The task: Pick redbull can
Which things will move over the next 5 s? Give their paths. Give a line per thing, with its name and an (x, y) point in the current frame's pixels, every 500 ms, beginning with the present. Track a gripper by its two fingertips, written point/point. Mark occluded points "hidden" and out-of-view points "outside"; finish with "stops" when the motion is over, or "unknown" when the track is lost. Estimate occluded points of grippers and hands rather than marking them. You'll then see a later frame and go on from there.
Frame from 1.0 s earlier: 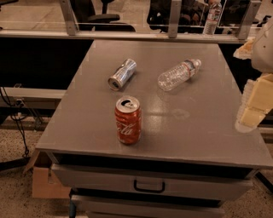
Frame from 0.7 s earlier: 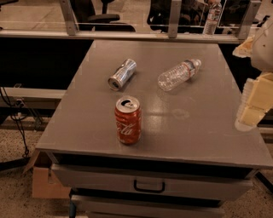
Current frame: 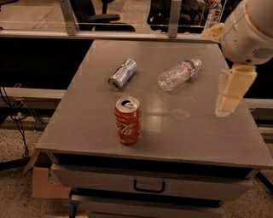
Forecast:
silver and blue Red Bull can: (122, 75) (122, 75) (122, 75) (122, 75) (122, 75) (122, 75) (122, 75) (122, 75) (122, 75) (118, 74) (107, 72)
robot gripper: (201, 35)/(220, 115) (174, 25)/(200, 105) (166, 22)/(193, 99) (150, 19)/(180, 90) (130, 18)/(162, 83) (114, 20)/(149, 79) (106, 25)/(142, 78) (102, 32)/(138, 81) (101, 38)/(137, 84) (107, 49)/(133, 80) (116, 66)/(119, 69)

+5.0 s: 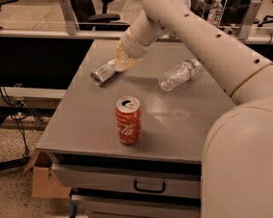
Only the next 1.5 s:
silver and blue Red Bull can: (107, 72) (103, 70) (101, 65) (99, 61)
robot gripper: (116, 66)/(119, 69) (115, 63)/(117, 67) (114, 59)/(117, 63) (113, 55)/(116, 59)

